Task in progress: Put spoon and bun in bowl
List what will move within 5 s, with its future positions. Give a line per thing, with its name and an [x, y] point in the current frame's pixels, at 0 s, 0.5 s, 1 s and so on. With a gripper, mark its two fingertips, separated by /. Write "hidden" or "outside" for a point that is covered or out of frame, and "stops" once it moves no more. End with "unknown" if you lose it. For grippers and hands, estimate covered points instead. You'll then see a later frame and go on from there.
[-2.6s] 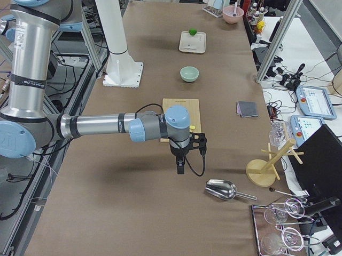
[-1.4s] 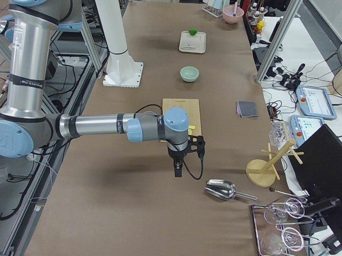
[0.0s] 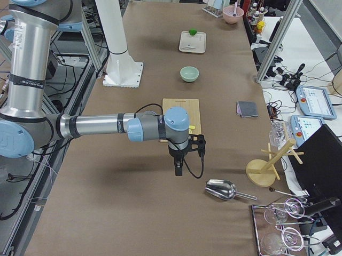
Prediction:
robot's left gripper: outside outside outside/[198, 3] [199, 17]/[199, 22] [197, 33]/[197, 39] [194, 39]/[194, 45] [190, 42]/[190, 48] [189, 44]/[189, 48] stops
robot's right gripper: [179, 155]/[179, 173] [180, 153]/[181, 171] [185, 144]/[187, 162] [185, 145]/[186, 163] [189, 142]/[190, 159] [197, 125]/[197, 142] [200, 114]/[200, 129] [201, 107]/[201, 121] [200, 104]/[199, 118] [199, 102]/[199, 116] [199, 101]/[198, 115]

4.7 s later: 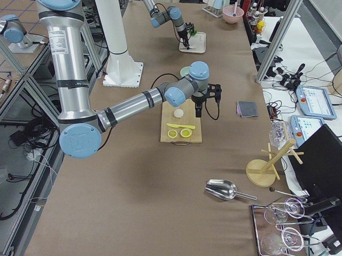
white bun: [178, 113] [178, 113] [178, 113] [178, 113] [178, 113] [178, 113] [181, 110] [189, 98] [195, 87] [195, 78] [195, 69]
white spoon: [192, 49] [194, 45] [196, 43] [200, 44] [201, 46] [201, 47] [201, 47] hidden hidden hidden [185, 73]
robot's left gripper: [188, 46]/[188, 48] [188, 46]/[188, 47] [193, 42]/[193, 43] [195, 44]/[195, 45] [196, 47]/[196, 48] [196, 47]/[196, 48] [195, 49]/[195, 50] [189, 57]/[188, 58] [184, 64]/[184, 65] [185, 63]/[184, 67] [193, 49]/[191, 56]
robot's right gripper: [199, 102]/[199, 116] [199, 101]/[199, 115] [195, 95]/[195, 108] [185, 100]/[185, 111] [181, 107]/[181, 117] [179, 110]/[179, 117] [181, 108]/[181, 111] [191, 95]/[191, 97] [195, 87]/[196, 89] [196, 82]/[196, 84] [196, 69]/[196, 70]

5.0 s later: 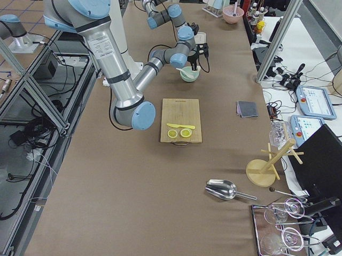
white bun: [195, 69] [192, 73] [190, 76] stops
robot's left gripper: [193, 49]/[191, 56] [206, 28]/[202, 35] [208, 25]/[205, 32] [210, 24]/[207, 31] [214, 19]/[211, 27] [214, 8]/[212, 15] outside outside outside stops
robot's right gripper: [196, 69]/[196, 70] [194, 65]/[194, 67] [192, 65]/[192, 68] [191, 64]/[192, 73] [200, 77]/[204, 87] [208, 120]/[215, 132] [201, 152]/[206, 168] [192, 165]/[194, 183] [191, 163]/[192, 181] stops

